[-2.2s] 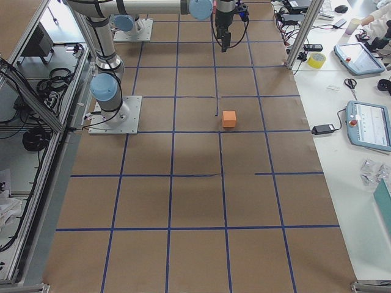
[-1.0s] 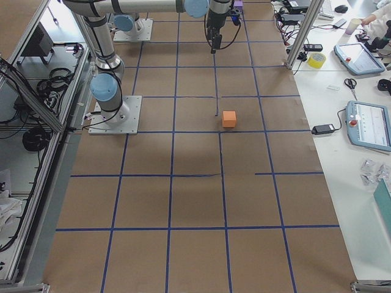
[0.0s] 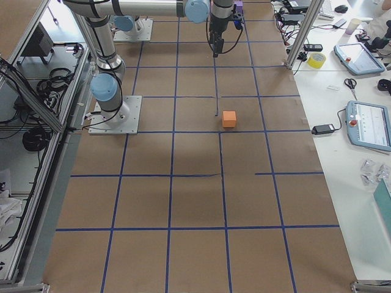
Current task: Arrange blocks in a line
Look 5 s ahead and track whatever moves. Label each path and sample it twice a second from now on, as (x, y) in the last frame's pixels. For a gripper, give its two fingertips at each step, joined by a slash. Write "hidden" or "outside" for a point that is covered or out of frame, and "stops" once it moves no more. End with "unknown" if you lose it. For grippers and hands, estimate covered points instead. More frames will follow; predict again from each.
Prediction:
orange block: (229, 119) (229, 119) (229, 119) (229, 119) (229, 119) (229, 119) (229, 119) (229, 119) (230, 117) (231, 110) (234, 84)
robot's right gripper: (211, 45)/(215, 57) (223, 60)/(225, 73) (224, 85)/(224, 99) (226, 99)/(227, 113) (231, 111)/(232, 124) (231, 112)/(232, 125) (230, 109)/(232, 123) (228, 112)/(230, 126) (229, 110)/(231, 122) (233, 109)/(235, 118) (239, 77)/(240, 86)

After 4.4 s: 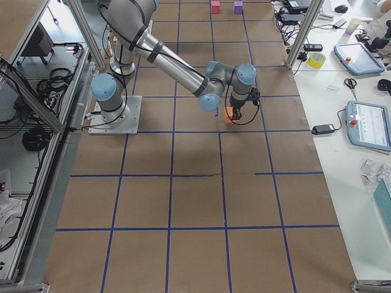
orange block: (231, 115) (234, 89) (236, 63) (235, 56) (232, 53) (230, 52) (228, 54) stops
robot's right gripper: (232, 110)/(234, 119) (239, 84)/(240, 93) (239, 58)/(240, 65) (237, 47)/(239, 53) (234, 47)/(236, 53) (229, 49)/(231, 55) (228, 49)/(229, 56) (229, 42)/(232, 51) (232, 34)/(238, 44) (229, 37)/(237, 47) (227, 43)/(235, 54)

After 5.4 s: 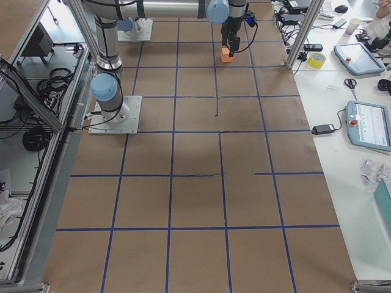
orange block: (227, 55) (227, 55) (227, 55) (227, 55) (227, 55) (227, 52) (230, 44) (232, 36) (231, 25) (230, 14) (229, 8)
robot's left gripper: outside outside/(224, 5) (231, 22)/(234, 29) (231, 39)/(235, 46) (228, 46)/(231, 54) (227, 48)/(230, 55) (229, 47)/(231, 52) (234, 32)/(235, 36) (236, 19)/(237, 22) (232, 10)/(232, 14) (231, 9)/(231, 12)
robot's right gripper: (224, 46)/(230, 57) (219, 46)/(221, 57) (218, 41)/(219, 52) (214, 37)/(216, 49) (208, 40)/(211, 52) (208, 41)/(211, 53) (207, 39)/(211, 51) (205, 38)/(208, 50) (202, 38)/(204, 50) stops

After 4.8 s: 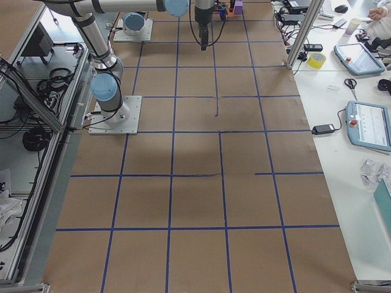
robot's left gripper: (231, 9)/(231, 12) (231, 9)/(231, 12) (229, 7)/(229, 10) (229, 5)/(229, 9) (229, 5)/(229, 9) (229, 6)/(229, 9) (229, 6)/(228, 10) (228, 5)/(228, 11) outside/(229, 6) outside outside

